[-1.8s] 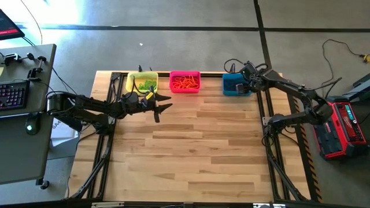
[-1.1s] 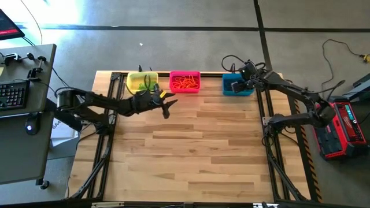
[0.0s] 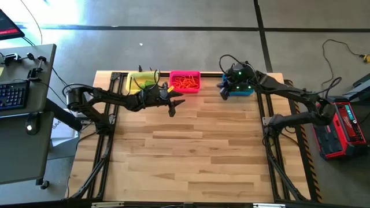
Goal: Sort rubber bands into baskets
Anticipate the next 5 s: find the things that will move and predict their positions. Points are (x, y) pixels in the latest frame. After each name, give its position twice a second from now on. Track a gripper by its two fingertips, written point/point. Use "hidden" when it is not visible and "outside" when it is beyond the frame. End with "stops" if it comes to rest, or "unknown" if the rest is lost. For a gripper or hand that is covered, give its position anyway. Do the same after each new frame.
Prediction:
black rubber band: (217, 89) (202, 100) (201, 104) (201, 105) (201, 103) (200, 102) (203, 103) (201, 104) (199, 106) (198, 109) (199, 110)
robot's left gripper: (183, 95)/(184, 100) (197, 91)/(199, 98) (202, 100)/(203, 108) (202, 101)/(202, 108) (200, 98)/(201, 107) (200, 98)/(200, 106) (200, 97)/(199, 105) (202, 99)/(202, 103) (201, 102)/(201, 102) stops
robot's right gripper: (218, 86)/(218, 86) (206, 96)/(206, 96) (203, 100)/(203, 100) (203, 100)/(203, 100) (203, 100)/(203, 100) (203, 100)/(203, 100) (203, 100)/(203, 100) (202, 99)/(202, 99) (203, 98)/(203, 96) (204, 101)/(206, 94) (205, 109)/(207, 101)

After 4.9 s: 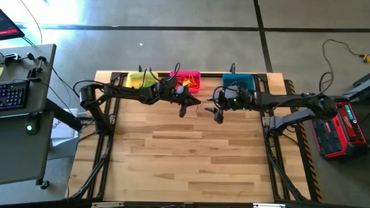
black rubber band: (199, 109) (201, 116) (211, 105) (222, 94) (228, 88) hidden hidden hidden (234, 87) stops
robot's left gripper: (201, 102)/(201, 102) (202, 108)/(202, 108) (200, 105)/(200, 109) (201, 101)/(201, 109) (201, 101)/(201, 109) (201, 100)/(201, 108) (202, 102)/(202, 106) (203, 97)/(203, 98) (204, 94)/(204, 94) (204, 92)/(204, 93) (200, 92)/(200, 92)
robot's right gripper: (206, 108)/(207, 101) (202, 107)/(203, 102) (205, 100)/(205, 100) (222, 82)/(222, 82) (240, 75)/(240, 75) (240, 83)/(244, 81) (231, 82)/(233, 81) (216, 88)/(216, 88) (216, 104)/(216, 104) (225, 110)/(225, 110) (232, 112)/(232, 112)

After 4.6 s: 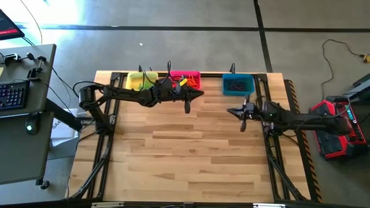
robot's left gripper: (204, 92)/(204, 92) (200, 93)/(200, 93) (198, 92)/(198, 93) (186, 97)/(186, 97) (168, 101)/(168, 101) (157, 104)/(157, 104) (152, 105)/(152, 105) (144, 106)/(144, 106) stops
robot's right gripper: (227, 110)/(227, 110) (233, 112)/(233, 112) (234, 111)/(234, 111) (234, 112)/(234, 112) (234, 112)/(234, 112) (233, 113)/(233, 113) (233, 113)/(233, 113) (234, 112)/(234, 112) (235, 109)/(235, 109) (238, 101)/(238, 101) (238, 101)/(238, 101)

